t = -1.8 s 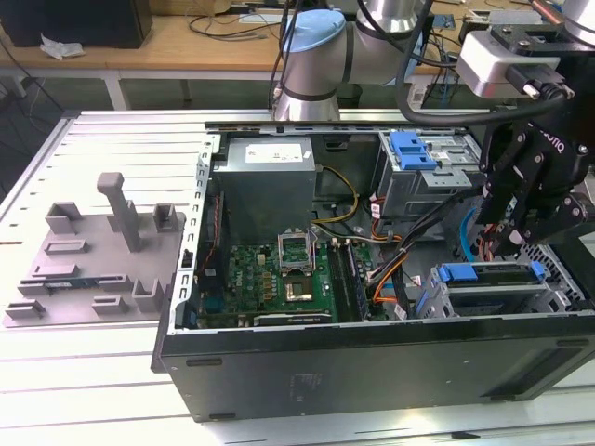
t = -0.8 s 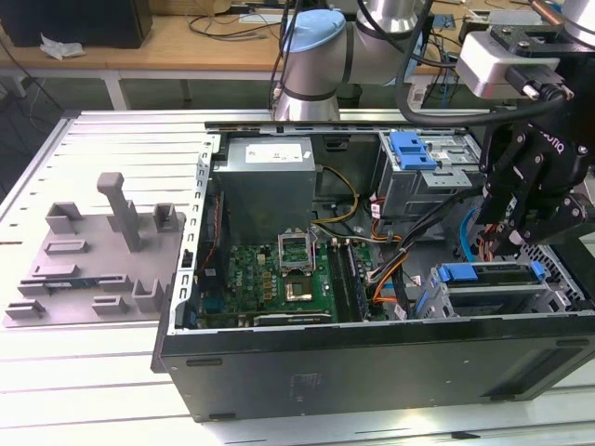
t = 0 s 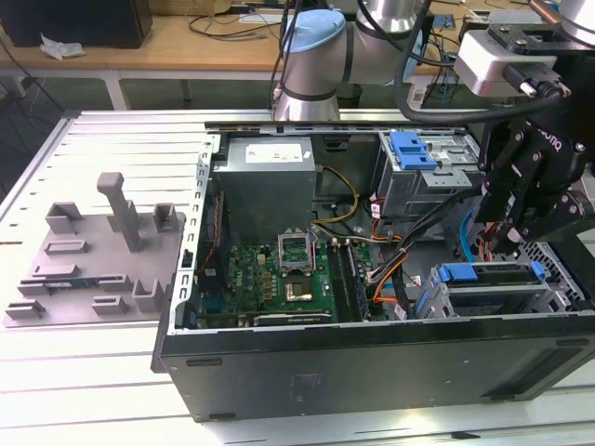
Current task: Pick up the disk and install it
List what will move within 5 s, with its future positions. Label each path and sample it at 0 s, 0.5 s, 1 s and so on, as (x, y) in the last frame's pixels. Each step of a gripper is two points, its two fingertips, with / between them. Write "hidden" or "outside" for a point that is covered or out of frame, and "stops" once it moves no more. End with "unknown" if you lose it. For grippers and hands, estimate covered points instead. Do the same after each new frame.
gripper: (484, 221)/(499, 248) (483, 218)/(498, 244) (480, 212)/(496, 236) (477, 206)/(492, 230) (475, 203)/(489, 226) (474, 199)/(486, 221) (473, 192)/(484, 213) (475, 189)/(488, 208) (481, 188)/(494, 206) (489, 188)/(503, 204) (500, 187)/(516, 202)

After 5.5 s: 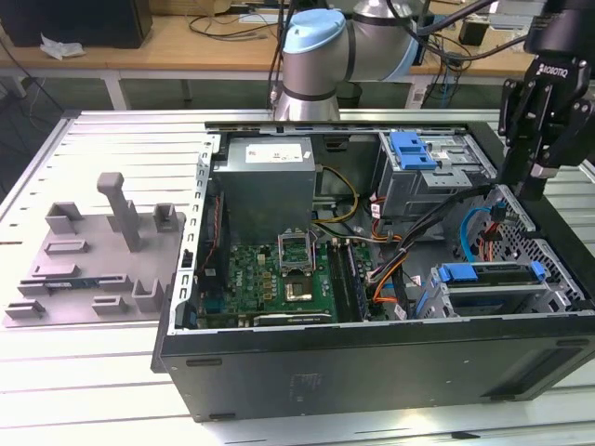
gripper: (508, 185)/(525, 199) (514, 182)/(532, 195) (516, 183)/(532, 196) (515, 185)/(529, 198) (518, 188)/(531, 199) (520, 191)/(534, 201) (516, 194)/(528, 204) (514, 194)/(525, 203) (511, 190)/(522, 197) (510, 191)/(519, 195) (505, 199)/(513, 204)

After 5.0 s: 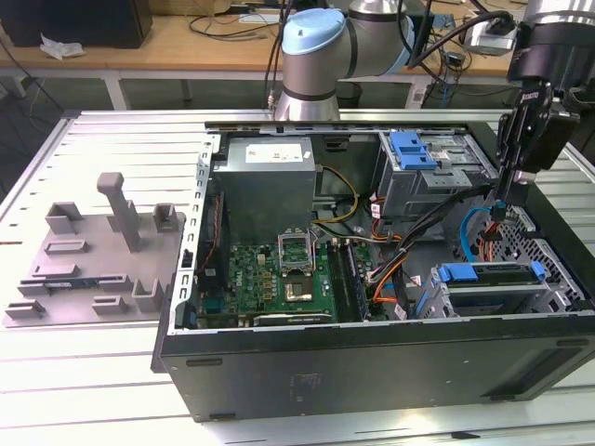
gripper: (505, 199)/(513, 204) (504, 201)/(512, 205) (505, 204)/(514, 208) (506, 205)/(515, 210) (507, 207)/(516, 212) (505, 211)/(514, 215) (504, 212)/(512, 217) (501, 213)/(509, 218) (501, 214)/(510, 218) stops

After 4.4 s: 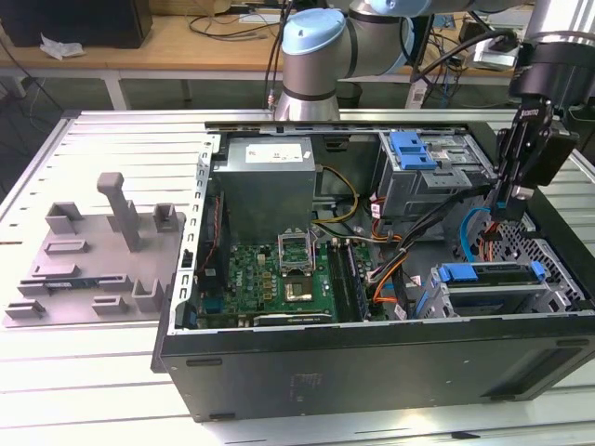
black power connector with coloured wires: (498, 215) (498, 215) (498, 215) (497, 215) (498, 216) (498, 218) (499, 220) (499, 221) (500, 225) (502, 231) (502, 234)
gripper: (502, 214)/(510, 219) (504, 216)/(507, 218) (505, 216)/(507, 218) (503, 216)/(505, 218) (503, 214)/(505, 216) (505, 215)/(507, 216) (506, 217)/(508, 218) (506, 221)/(508, 223) (507, 228)/(509, 229) (509, 234)/(512, 236) (508, 235)/(511, 237)

